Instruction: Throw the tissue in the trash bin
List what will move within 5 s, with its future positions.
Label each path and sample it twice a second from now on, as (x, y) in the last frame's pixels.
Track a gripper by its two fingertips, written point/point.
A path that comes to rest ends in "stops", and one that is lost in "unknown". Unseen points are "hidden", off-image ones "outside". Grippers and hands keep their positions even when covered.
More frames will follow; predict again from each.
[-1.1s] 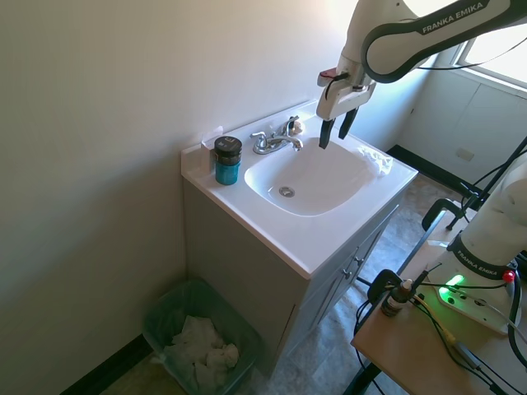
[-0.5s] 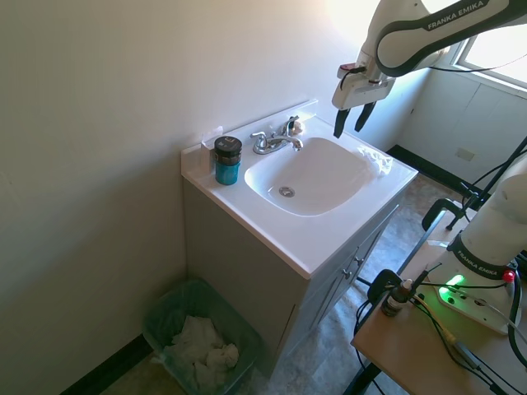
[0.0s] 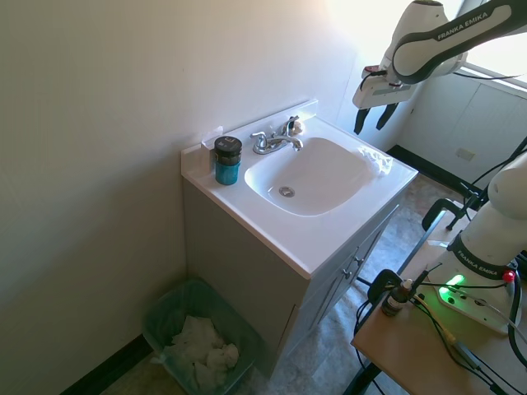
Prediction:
crumpled white tissue: (375, 160) (375, 160) (375, 160) (375, 160) (372, 161) (370, 161) (365, 148) (341, 135) (303, 167) (269, 198) (237, 229)
gripper: (380, 128)/(360, 133) (389, 145)/(368, 148) (385, 155)/(365, 158) (382, 157)/(362, 160) (375, 158)/(362, 160) (371, 158)/(365, 159) (365, 147)/(364, 147) (341, 133)/(341, 133) (298, 158)/(298, 158) (247, 196)/(247, 196) (214, 242)/(214, 242)

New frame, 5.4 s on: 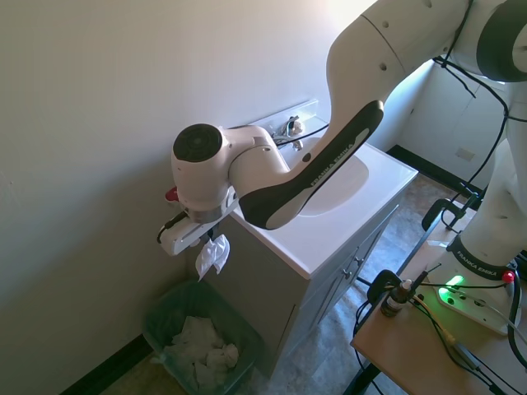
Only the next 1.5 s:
crumpled white tissue: (212, 254) (215, 262) (213, 301) (199, 344)
gripper: (209, 239)/(209, 239) (216, 233)/(206, 241) (220, 234)/(201, 249) (220, 225)/(187, 246)

